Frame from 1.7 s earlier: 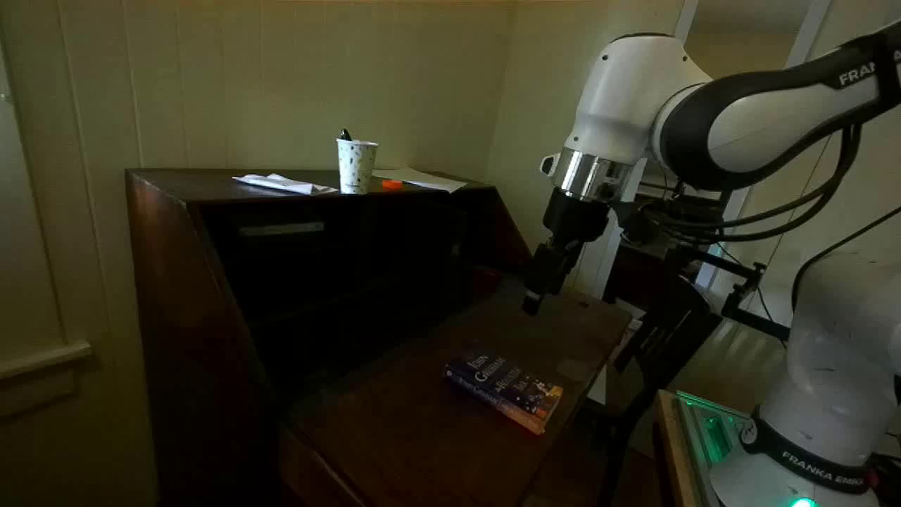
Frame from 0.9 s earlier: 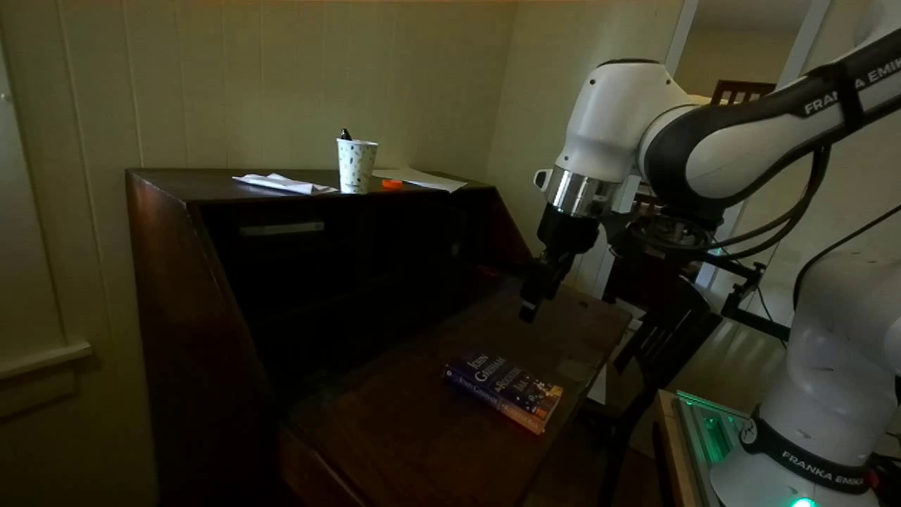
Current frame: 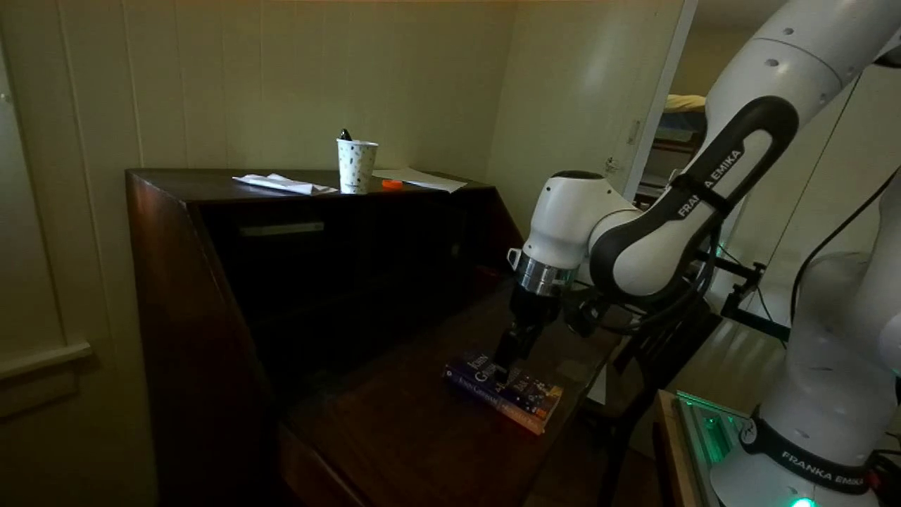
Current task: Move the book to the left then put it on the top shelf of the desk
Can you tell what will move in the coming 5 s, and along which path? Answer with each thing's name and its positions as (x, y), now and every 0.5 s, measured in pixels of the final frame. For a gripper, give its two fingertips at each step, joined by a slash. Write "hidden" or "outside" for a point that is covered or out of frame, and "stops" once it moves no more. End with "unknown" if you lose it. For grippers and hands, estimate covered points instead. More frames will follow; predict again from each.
purple paperback book: (503, 390) (502, 392) (496, 397) (490, 403) (490, 403) (490, 403) (490, 403) (490, 403) (490, 403) (490, 403) (481, 411)
gripper: (519, 357)/(499, 379) (519, 374)/(498, 396) (513, 385)/(490, 404) (492, 399)/(470, 421) (485, 374)/(464, 400) (484, 317)/(467, 344) (487, 337)/(475, 369) (488, 354)/(477, 385) (489, 354)/(478, 386) (488, 367)/(477, 399) (476, 388)/(468, 422)

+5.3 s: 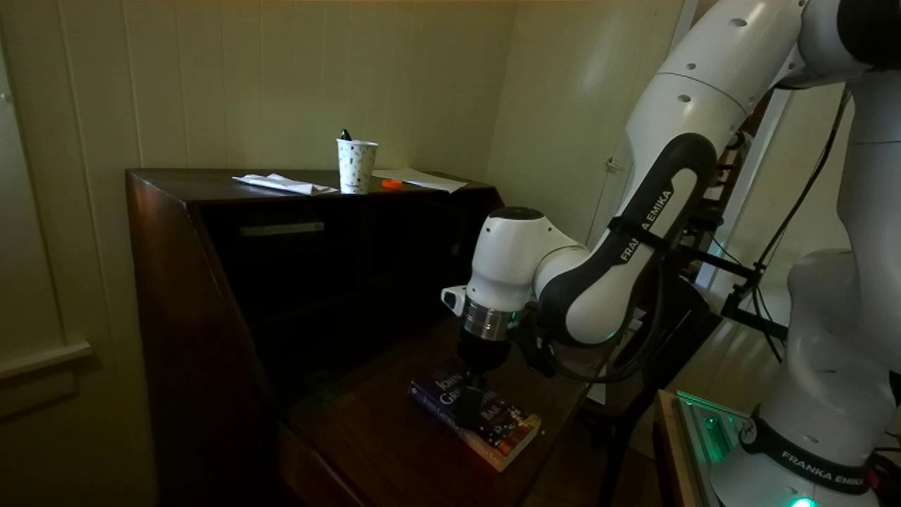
purple paperback book: (474, 418) (453, 437) (431, 450) (407, 463) (384, 475) (384, 475) (384, 475) (384, 475) (384, 475) (384, 475) hidden
gripper: (466, 394)/(460, 431) (446, 408)/(443, 450) (409, 420)/(402, 469) (391, 430)/(379, 483) (378, 446)/(366, 506) (378, 445)/(365, 505) (381, 428)/(368, 486) (412, 395)/(395, 458) (420, 399)/(396, 471) (420, 397)/(395, 469) (432, 399)/(403, 477)

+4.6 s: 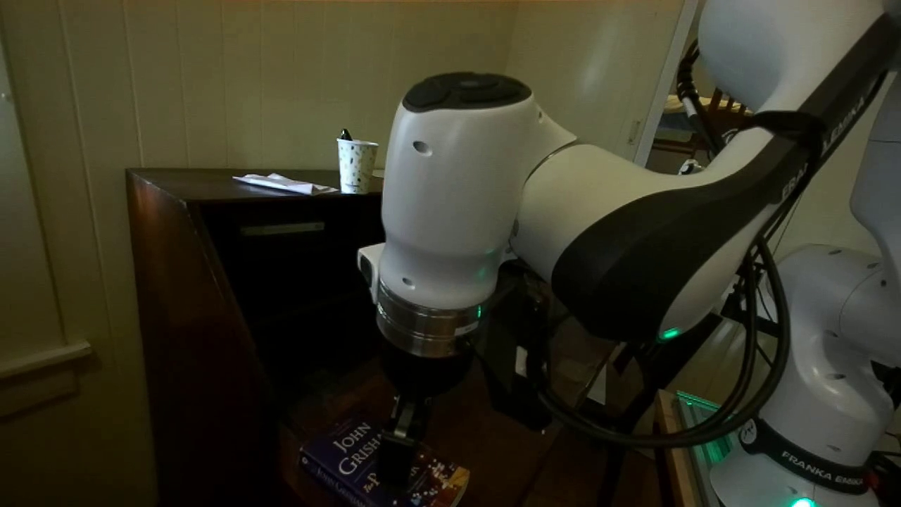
gripper: (420, 397)/(396, 469) (432, 402)/(401, 481) (393, 433)/outside (363, 444)/outside (356, 445)/outside (358, 447)/(322, 505) (364, 442)/(331, 498) (364, 448)/(341, 489) (357, 445)/(343, 471) (358, 428)/(342, 451) (384, 368)/(367, 387)

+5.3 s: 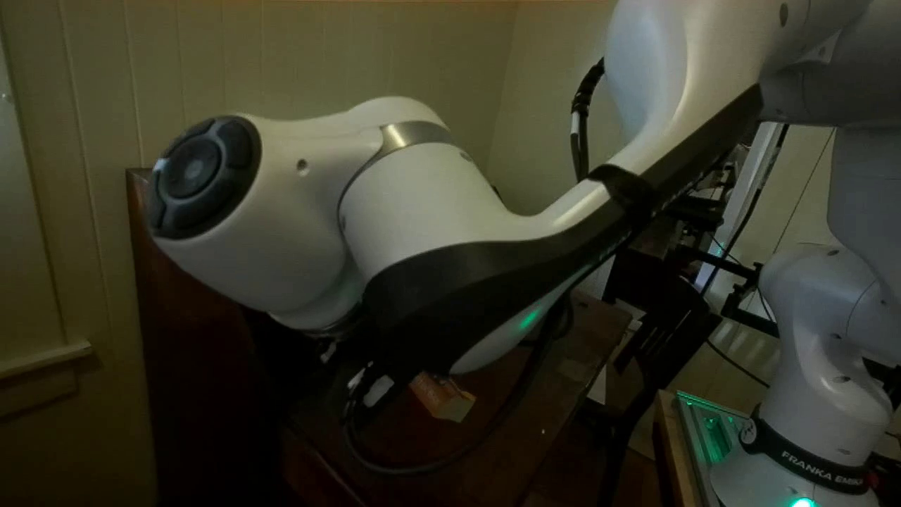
purple paperback book: (403, 373) (416, 259) (449, 189) hidden hidden hidden hidden (201, 135) (208, 141) (218, 151) (218, 160)
gripper: (396, 329)/(378, 345) (409, 209)/(392, 224) (437, 150)/(422, 167) (403, 153)/(388, 169) (305, 92)/(291, 108) (242, 71)/(232, 89) (235, 75)/(225, 93) (197, 116)/(193, 136) (172, 122)/(172, 143) (211, 142)/(210, 161) (197, 139)/(194, 165)

